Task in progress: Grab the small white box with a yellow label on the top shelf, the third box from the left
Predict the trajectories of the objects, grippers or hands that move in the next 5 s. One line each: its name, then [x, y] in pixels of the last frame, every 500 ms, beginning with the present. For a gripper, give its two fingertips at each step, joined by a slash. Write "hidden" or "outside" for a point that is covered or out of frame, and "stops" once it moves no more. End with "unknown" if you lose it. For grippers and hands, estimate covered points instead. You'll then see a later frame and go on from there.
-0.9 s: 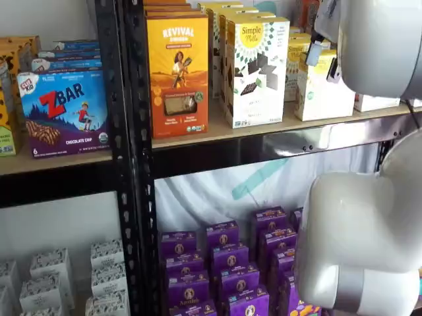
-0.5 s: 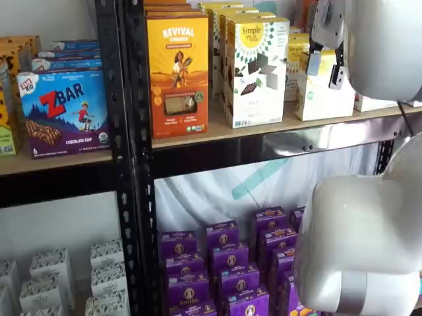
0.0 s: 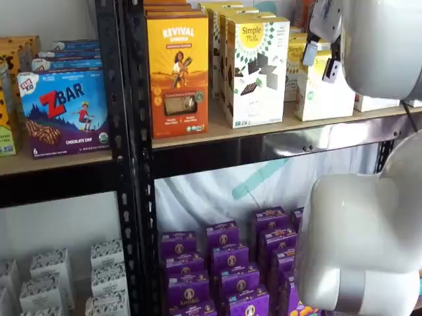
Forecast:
robot gripper: [307, 65]/[328, 82] [305, 52]/[324, 72] [306, 51]/[324, 71] [306, 50]/[325, 69] [306, 49]/[325, 66] [306, 46]/[324, 63] [307, 50]/[324, 69] [308, 55]/[327, 73] [308, 59]/[325, 77] [308, 61]/[324, 79] [309, 63]/[323, 80]

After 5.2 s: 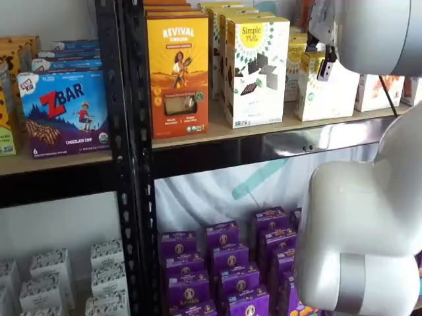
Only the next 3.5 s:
small white box with yellow label: [328, 86] [328, 86] [328, 86] [329, 86] [331, 88] [333, 94] [333, 102] [334, 110]
robot gripper: [309, 64]/[322, 80] [311, 67]/[320, 80] [313, 70]/[318, 80] [313, 70]/[318, 80] [315, 71]/[320, 81] [316, 76]/[321, 86] [317, 84]/[322, 94] [318, 91]/[324, 102]

